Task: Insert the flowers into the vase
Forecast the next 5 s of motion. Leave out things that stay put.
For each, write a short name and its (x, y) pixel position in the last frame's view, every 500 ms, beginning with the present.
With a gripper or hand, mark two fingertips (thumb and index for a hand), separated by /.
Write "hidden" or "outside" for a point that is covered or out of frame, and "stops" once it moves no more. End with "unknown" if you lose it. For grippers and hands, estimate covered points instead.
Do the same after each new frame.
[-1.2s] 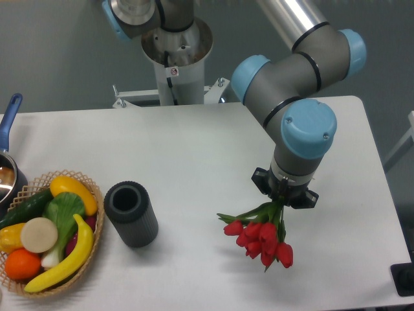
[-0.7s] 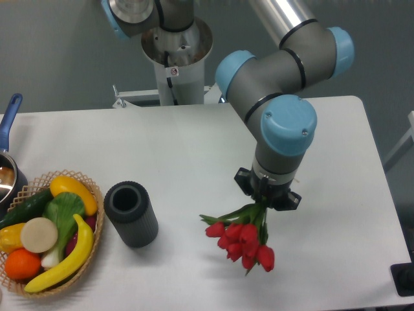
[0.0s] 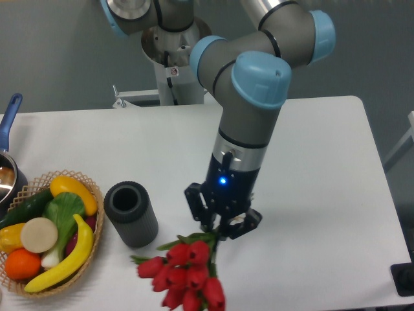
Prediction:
red tulip bouquet: (185, 271) (128, 257) (105, 203) (93, 180) (79, 171) (69, 182) (66, 188) (72, 193) (79, 198) (83, 201) (86, 204)
gripper: (212, 246)/(212, 246) (155, 236)/(155, 236) (129, 197)/(129, 197) (124, 181)/(124, 181) (104, 175)/(104, 175) (88, 187)/(88, 187) (91, 190)/(91, 190) (98, 202)/(98, 201) (102, 200)/(101, 198) (106, 204)/(102, 198) (113, 212)/(101, 193)

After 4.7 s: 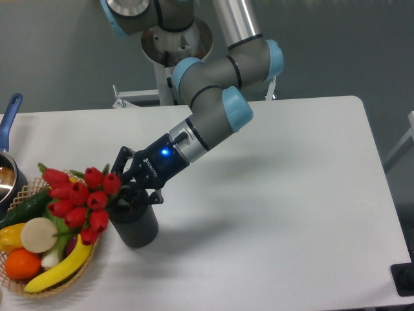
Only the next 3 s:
red tulip bouquet: (83, 202) (87, 205) (95, 201) (99, 200) (99, 200) (116, 152) (124, 132)
dark ribbed cylindrical vase: (131, 214) (133, 215) (135, 216) (135, 216) (135, 216) (146, 180) (151, 164)
human hand: outside outside outside outside (122, 243)/(166, 220) (132, 206)/(175, 190) outside
gripper: (108, 207)/(102, 197) (116, 214)/(101, 190) (124, 215)/(104, 183) (143, 211)/(118, 177) (176, 199)/(146, 167) (249, 183)/(211, 162) (308, 176)/(268, 165)

